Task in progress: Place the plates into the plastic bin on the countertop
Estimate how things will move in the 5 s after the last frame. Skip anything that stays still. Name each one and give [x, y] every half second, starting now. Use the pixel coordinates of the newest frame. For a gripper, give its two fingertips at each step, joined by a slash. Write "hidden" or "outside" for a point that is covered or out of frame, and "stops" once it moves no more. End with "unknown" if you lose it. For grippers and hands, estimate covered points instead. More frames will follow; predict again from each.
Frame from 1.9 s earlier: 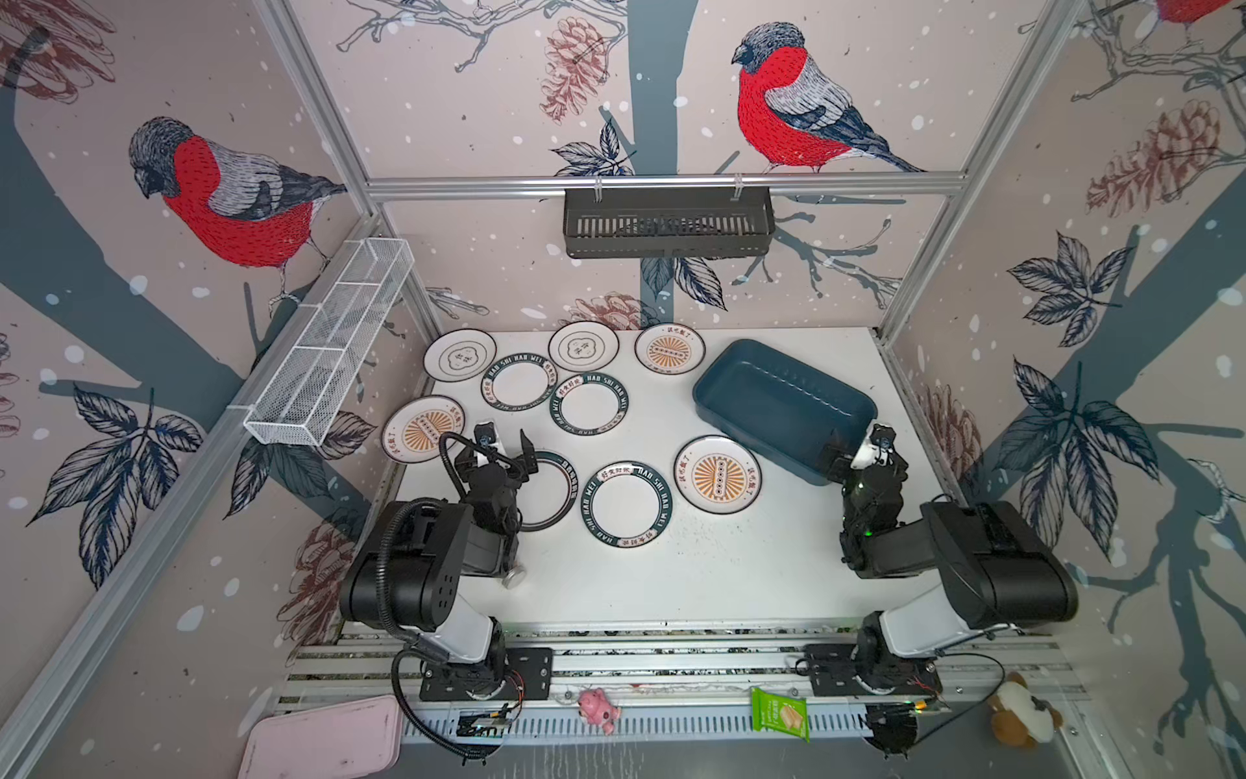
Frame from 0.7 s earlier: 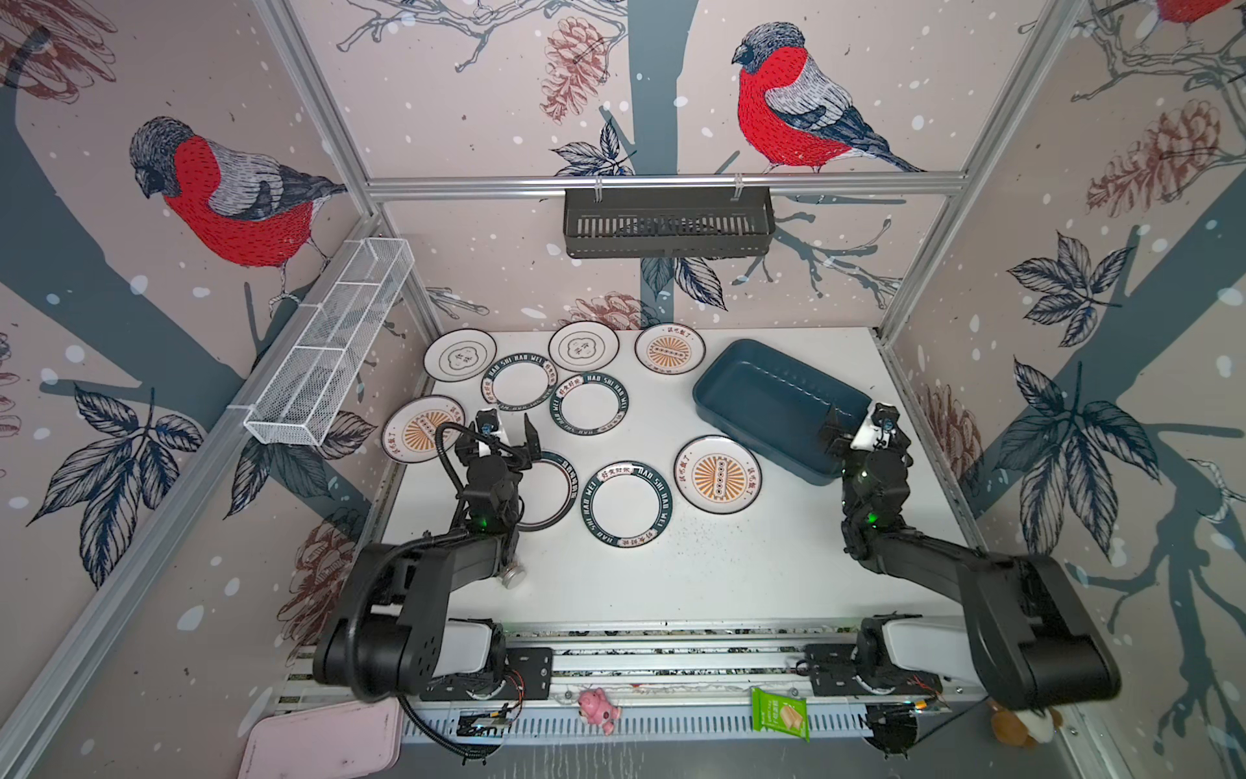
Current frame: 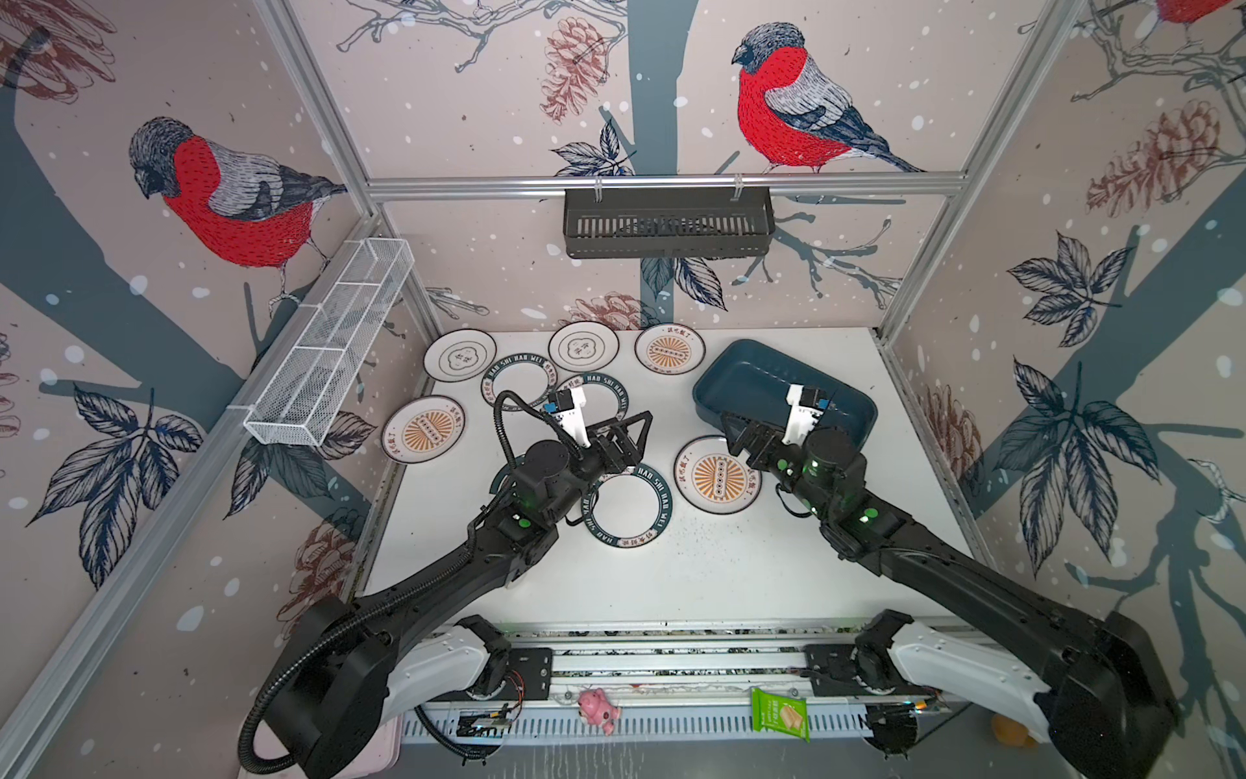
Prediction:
orange sunburst plate: [716, 473] [716, 473] [716, 473] [716, 473] [716, 473] [716, 473] [713, 473] [722, 465] [722, 464] [723, 450] [728, 414]
left gripper: [650, 413]/[637, 458] [658, 415]/[646, 452] [692, 432]/[672, 466] [695, 436]/[676, 469] [707, 453]/[682, 483] [714, 462]/[687, 489] [714, 462]/[687, 489] [714, 462]/[687, 489] [712, 459]/[686, 488] [707, 455]/[682, 485] [701, 450]/[676, 485]
right gripper: [722, 415]/[734, 452] [748, 450]/[755, 477] [749, 474]/[760, 501] [748, 477]/[760, 503] [744, 484]/[756, 504] [742, 489]/[751, 502] [740, 493]/[746, 499] [751, 483]/[755, 489] [753, 480]/[757, 486] [756, 466]/[759, 472] [761, 431]/[763, 437]

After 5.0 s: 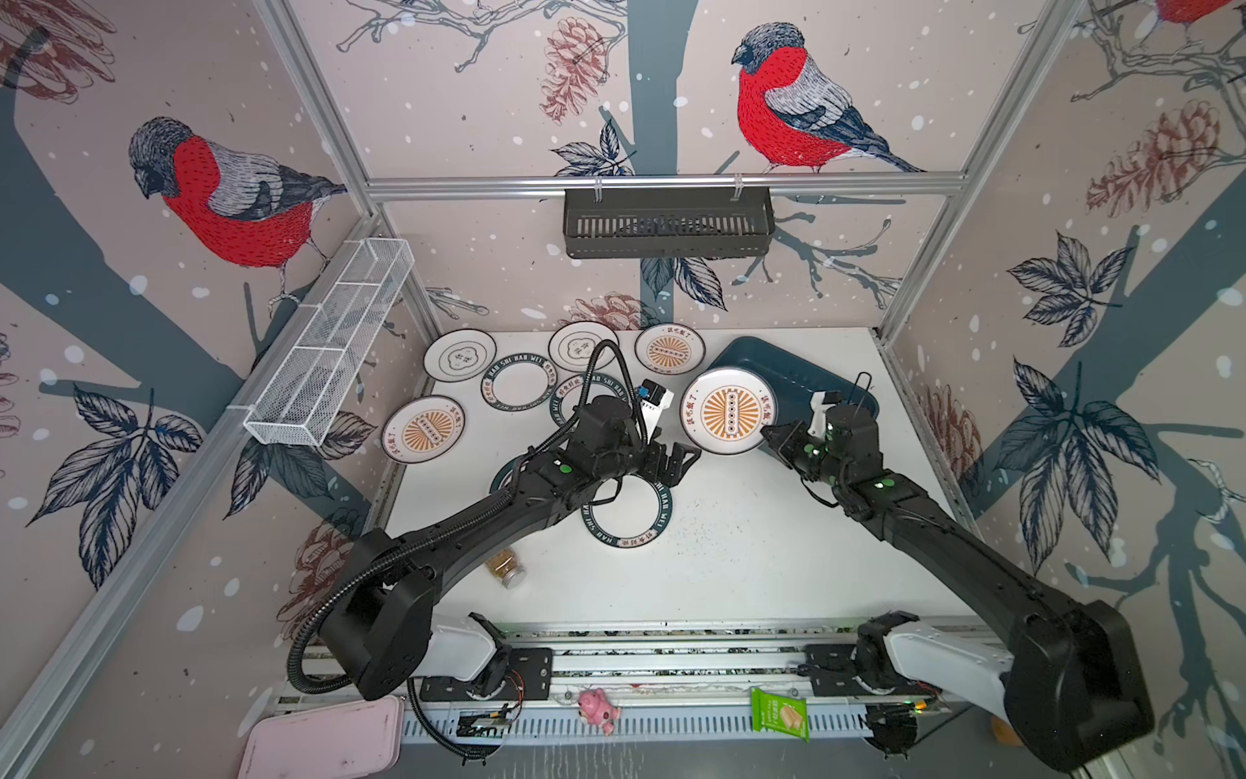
orange sunburst plate: [728, 411] [755, 402] [774, 398] stops
left gripper: [701, 450]/[676, 485] [701, 449]/[676, 484] [699, 448]/[674, 483] [693, 443]/[671, 478] [689, 441]/[668, 476] [682, 436]/[664, 471] [658, 418]/[649, 457] [634, 443]/[630, 481] [616, 479]/[617, 512] [604, 501]/[610, 532] [615, 495]/[620, 525]
right gripper: [761, 428]/[763, 434] [786, 419]/[788, 424] [804, 413]/[806, 419] [800, 416]/[802, 421] [800, 418]/[802, 424] [798, 402]/[800, 423] [755, 383]/[768, 410] [695, 422]/[715, 450] [670, 453]/[681, 479] [664, 467]/[666, 490] [661, 475]/[664, 492]

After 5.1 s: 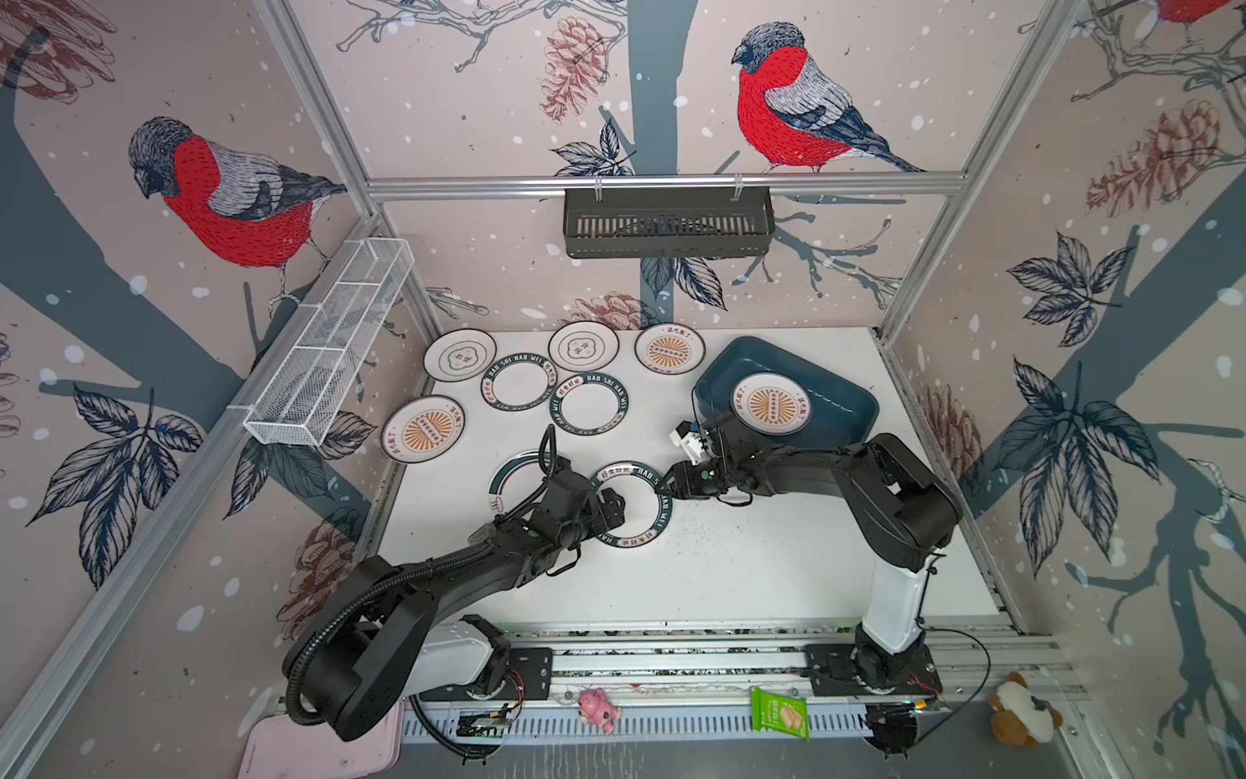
green-rimmed lettered plate: [627, 504] [633, 499] [639, 489] [664, 436] [713, 400] [763, 377] [771, 384] [770, 393] [769, 400] stops
left gripper: [619, 493]/[623, 522] [624, 488]/[627, 516] [625, 481]/[629, 510] [646, 442]/[641, 475] [685, 426]/[671, 460] [714, 416]/[699, 446] [719, 412]/[704, 441] [721, 409]/[705, 438] [722, 407]/[707, 436] [720, 409]/[704, 439] [697, 412]/[684, 444]
right gripper: [660, 477]/[664, 493] [662, 481]/[666, 488] [674, 471]/[677, 477] [703, 427]/[705, 434] [752, 401]/[754, 409] [799, 387]/[801, 395] [805, 395]/[807, 402] [803, 400]/[805, 408] [803, 404]/[805, 415] [808, 396]/[807, 418] [794, 381]/[797, 407]

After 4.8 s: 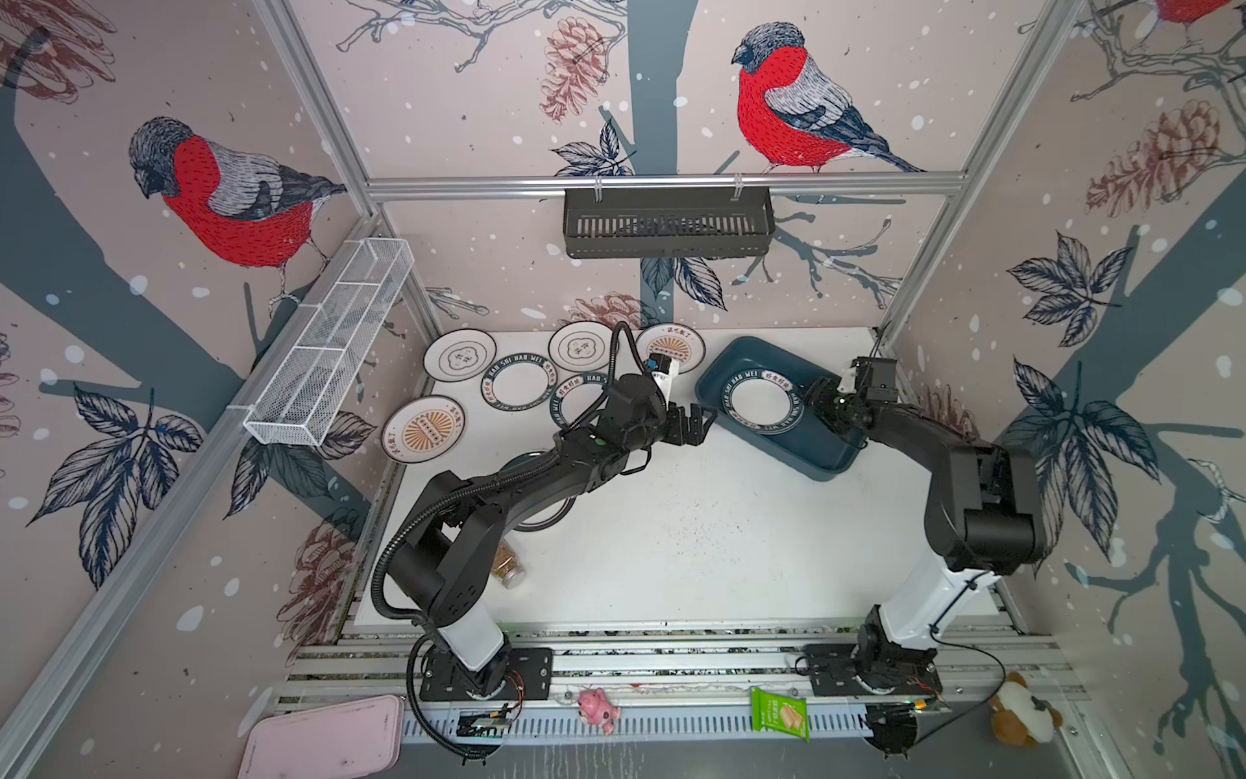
plate with dark striped rim: [533, 491] [533, 491] [533, 491] [533, 491] [533, 491] [533, 491] [545, 489] [570, 483] [579, 481] [580, 480] [593, 448]
left gripper: [716, 413]/[701, 442] [668, 411]/[658, 446] [604, 423]/[609, 456] [538, 447]/[554, 472] [513, 451]/[528, 476] [517, 449]/[531, 473] [527, 447]/[541, 469] [545, 444]/[560, 466] [554, 442]/[568, 464] [553, 438]/[567, 462] [550, 414]/[565, 438]
right gripper: [810, 388]/[808, 413] [771, 372]/[781, 397] [717, 384]/[726, 412] [639, 417]/[653, 440] [598, 444]/[613, 463] [588, 454]/[601, 469] [585, 459]/[597, 472] [597, 460]/[607, 472] [611, 465]/[616, 474] [615, 466]/[619, 474] [628, 434]/[632, 441]

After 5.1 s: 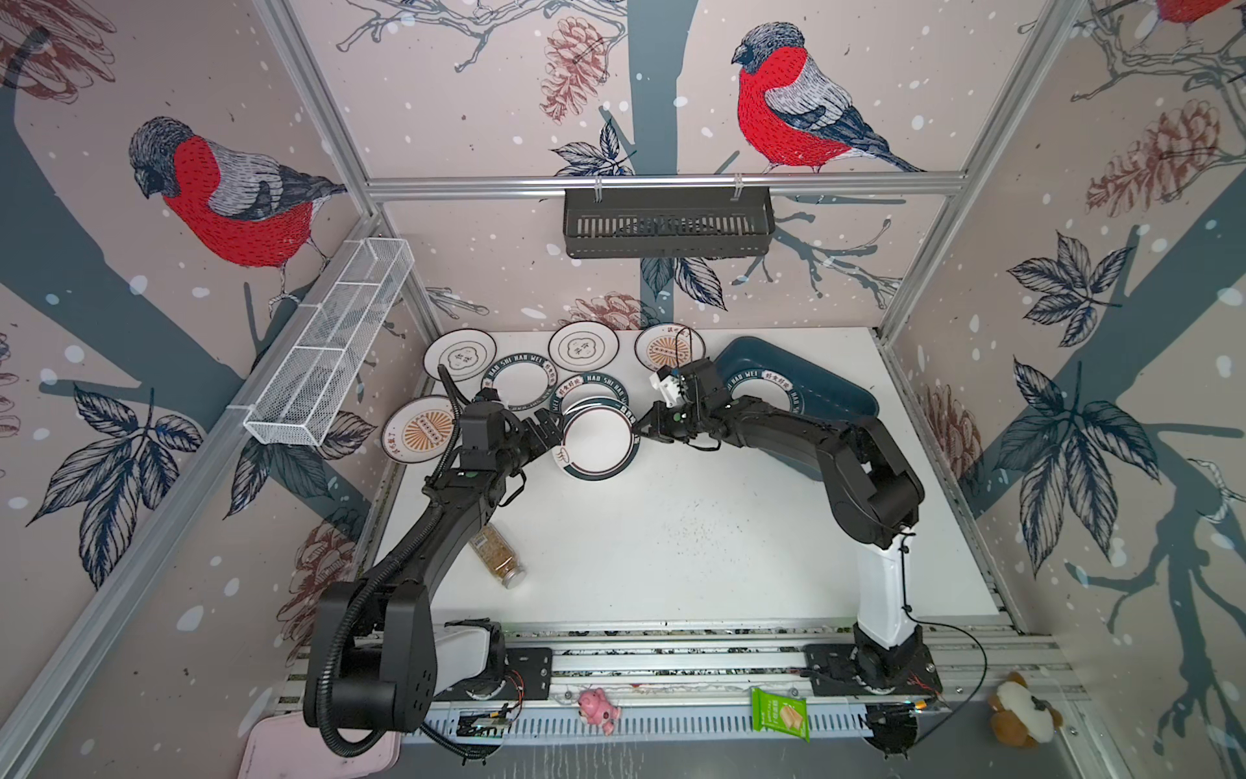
plate with dark striped rim: [596, 440] [635, 384] [693, 356] [740, 369] [753, 380] [758, 391] stops
left gripper: [549, 409]/[565, 432] [580, 395]/[578, 427] [652, 391]/[637, 425] [699, 391]/[685, 420] [717, 393]/[701, 419] [728, 395]/[709, 419] [731, 395]/[712, 419] [727, 392]/[709, 419] [720, 398]/[702, 425] [692, 399]/[679, 429] [641, 399]/[636, 430]
right gripper: [631, 427]/[635, 432] [672, 376]/[676, 384] [732, 358]/[734, 366] [776, 378]/[778, 386] [787, 389]/[789, 397] [789, 399]/[791, 407] [791, 403]/[793, 411] [792, 403]/[794, 413] [797, 398]/[797, 416] [793, 383]/[795, 409] [771, 362]/[777, 389]

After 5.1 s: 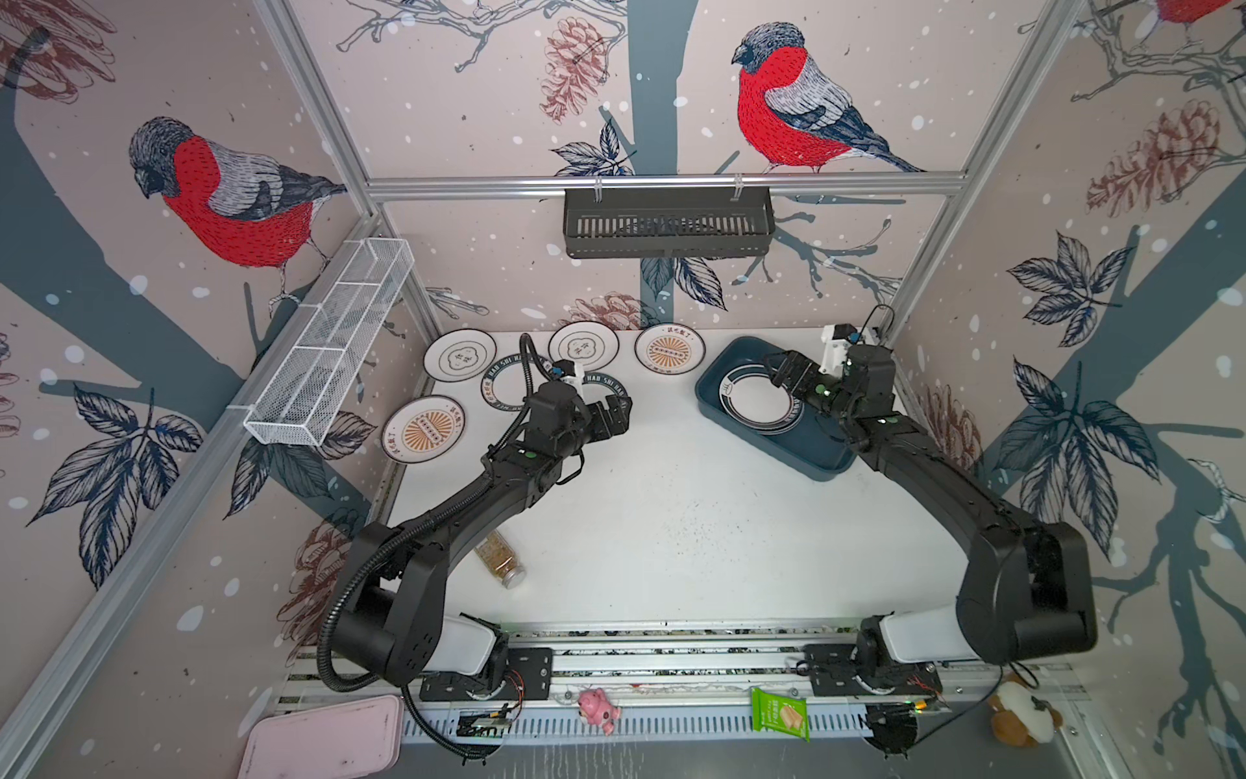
green-rimmed lettered plate: [588, 403] [588, 403] [588, 403] [593, 404] [599, 404] [609, 402] [663, 404] [693, 400] [707, 395] [715, 393] [750, 384]
left gripper: [631, 399]/[627, 430] [565, 403]/[570, 427] [565, 403]/[570, 421] [564, 401]/[569, 413] [560, 406]/[564, 414] [567, 402]/[571, 410] [619, 398]/[620, 406] [649, 391]/[649, 399] [663, 383]/[662, 394] stops
right gripper: [767, 358]/[773, 386] [693, 368]/[707, 397] [652, 382]/[677, 407] [658, 377]/[682, 402] [679, 376]/[701, 402] [714, 384]/[736, 411] [742, 385]/[760, 414] [743, 390]/[760, 418] [744, 394]/[758, 417] [752, 395]/[759, 407] [786, 393]/[790, 401]

